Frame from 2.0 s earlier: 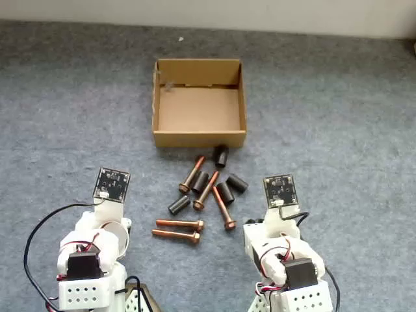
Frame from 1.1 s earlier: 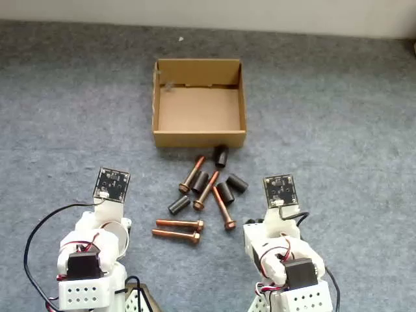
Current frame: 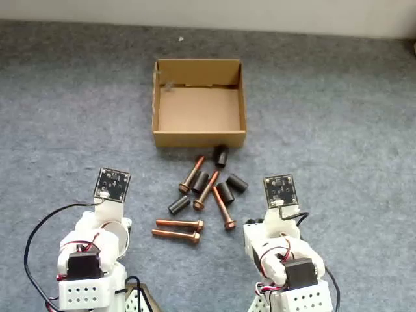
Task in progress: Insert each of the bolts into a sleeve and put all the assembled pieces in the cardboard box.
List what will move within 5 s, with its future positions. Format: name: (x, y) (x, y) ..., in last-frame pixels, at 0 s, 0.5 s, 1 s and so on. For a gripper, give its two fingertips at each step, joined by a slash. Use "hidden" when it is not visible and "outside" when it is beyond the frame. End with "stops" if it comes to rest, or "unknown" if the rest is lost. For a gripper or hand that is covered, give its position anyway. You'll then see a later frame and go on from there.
left gripper: (118, 220)/(128, 223) (122, 218)/(132, 221) (118, 215)/(128, 217) (114, 212)/(125, 214) (114, 212)/(125, 214) (114, 212)/(125, 214) (110, 208)/(124, 215) (103, 192)/(128, 215) (141, 186)/(159, 217) (165, 200)/(176, 226) (185, 210)/(189, 229)
right gripper: (250, 221)/(261, 220) (287, 200)/(298, 202) (255, 194)/(270, 188) (230, 189)/(247, 178) (231, 189)/(246, 179) (232, 190)/(245, 179) (244, 186)/(257, 178) (274, 186)/(289, 184) (292, 187)/(308, 188) stops

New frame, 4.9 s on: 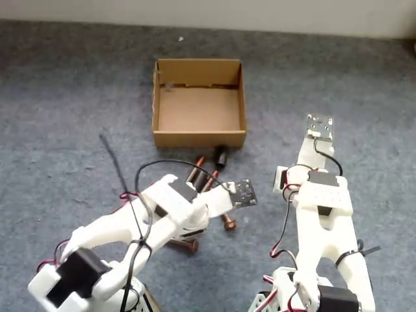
black sleeve: hidden hidden (259, 167) (215, 179) (200, 177) (183, 187) (184, 177) (186, 179) (187, 179) hidden hidden
copper bolt: hidden hidden hidden (152, 130) (152, 136) (162, 142) (171, 148) (180, 154) (179, 159) (180, 163) (184, 165)
left gripper: (185, 211)/(189, 234) (182, 198)/(185, 205) (161, 154)/(171, 159) (145, 125)/(159, 124) (139, 127)/(155, 124) (148, 133)/(164, 129) (158, 138)/(174, 136) (167, 143)/(186, 145) (166, 148)/(184, 150) (168, 152)/(186, 154) (173, 155)/(191, 157)
right gripper: (292, 189)/(308, 190) (285, 184)/(300, 185) (252, 169)/(267, 166) (206, 182)/(223, 176) (190, 180)/(208, 172) (175, 191)/(190, 180) (175, 182)/(190, 169) (177, 186)/(191, 171) (177, 186)/(191, 171) (179, 187)/(192, 173) (180, 188)/(194, 173)

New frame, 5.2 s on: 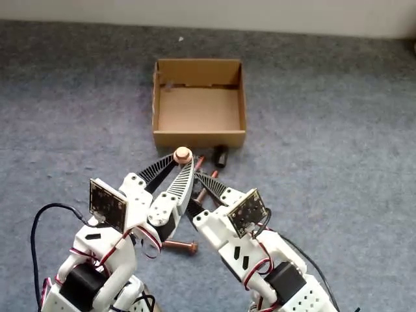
black sleeve: hidden hidden (202, 179) (217, 157) (213, 92) hidden hidden hidden (223, 118) stops
copper bolt: (185, 165) (193, 170) (201, 175) (217, 155) (213, 90) hidden hidden hidden (224, 112) stops
left gripper: (176, 155)/(192, 158) (143, 161)/(168, 164) (111, 167)/(145, 170) (68, 193)/(96, 194) (90, 203)/(104, 203) (90, 203)/(104, 203) (90, 203)/(104, 203) (90, 203)/(104, 203) (90, 203)/(104, 203) (90, 203)/(104, 203) (83, 200)/(103, 201)
right gripper: (180, 187)/(194, 172) (186, 183)/(201, 170) (191, 179)/(209, 167) (207, 153)/(227, 148) (204, 93)/(221, 88) (214, 103)/(231, 98) (217, 128)/(236, 121) (215, 163)/(234, 153) (213, 193)/(231, 182) (219, 196)/(233, 187) (244, 189)/(259, 183)

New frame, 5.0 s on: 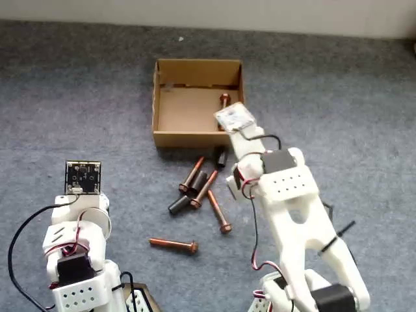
black sleeve: hidden hidden hidden hidden hidden hidden (237, 177) (208, 184) (196, 186) (189, 187) (184, 187)
copper bolt: (174, 244) (174, 244) (174, 244) hidden hidden hidden (155, 158) (163, 150) (169, 153) (174, 159) (178, 166)
left gripper: (83, 200)/(103, 201) (125, 211)/(138, 227) (166, 222)/(174, 253) (170, 217)/(177, 239) (173, 212)/(179, 226) (171, 199)/(179, 206) (150, 158)/(165, 161) (152, 140)/(170, 141) (157, 143)/(176, 144) (162, 149)/(181, 150) (166, 155)/(185, 157)
right gripper: (244, 189)/(259, 183) (269, 192)/(284, 190) (294, 194)/(310, 196) (295, 190)/(310, 192) (295, 186)/(311, 187) (285, 181)/(302, 183) (237, 179)/(256, 176) (198, 186)/(217, 179) (186, 190)/(203, 179) (180, 192)/(195, 178) (176, 193)/(190, 177)

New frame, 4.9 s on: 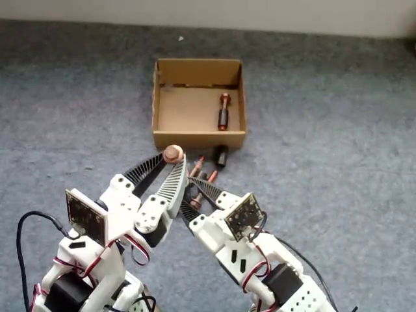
black sleeve: (184, 187) hidden (185, 184) (200, 181) (222, 163) (210, 116) (203, 100) (208, 105) (211, 107) stops
copper bolt: (177, 164) (181, 170) (183, 175) (200, 178) (222, 161) (210, 113) hidden (210, 101) stops
left gripper: (165, 153)/(185, 155) (170, 159)/(188, 162) (174, 166)/(198, 173) (118, 165)/(157, 172) (72, 181)/(107, 177) (83, 196)/(108, 195) (89, 203)/(109, 203) stops
right gripper: (176, 193)/(189, 177) (177, 192)/(191, 177) (177, 191)/(192, 176) (189, 177)/(208, 167) (211, 157)/(231, 150) (200, 113)/(219, 109) (197, 100)/(214, 96) (210, 123)/(229, 118) (215, 156)/(236, 152) (214, 159)/(231, 157) (216, 157)/(232, 156)

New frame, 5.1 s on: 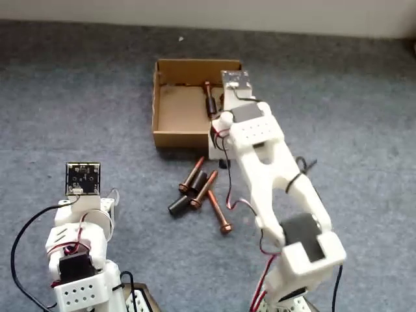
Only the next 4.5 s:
black sleeve: (224, 159) hidden hidden hidden hidden hidden hidden hidden (317, 136) (249, 147)
copper bolt: (219, 212) (219, 212) (219, 212) (219, 212) (224, 210) (229, 207) (233, 205) hidden hidden (148, 132)
left gripper: (90, 203)/(109, 203) (123, 196)/(136, 206) (157, 190)/(163, 209) (190, 183)/(190, 213) (203, 191)/(206, 211) (215, 198)/(221, 210) (228, 205)/(237, 209) (223, 187)/(231, 192) (191, 156)/(199, 162) (142, 133)/(153, 135)
right gripper: (216, 157)/(232, 155) (257, 165)/(271, 167) (297, 174)/(309, 180) (337, 182)/(348, 192) (341, 184)/(351, 194) (344, 185)/(354, 196) (347, 187)/(357, 198) (347, 187)/(357, 198) (315, 143)/(330, 146) (237, 146)/(257, 144)

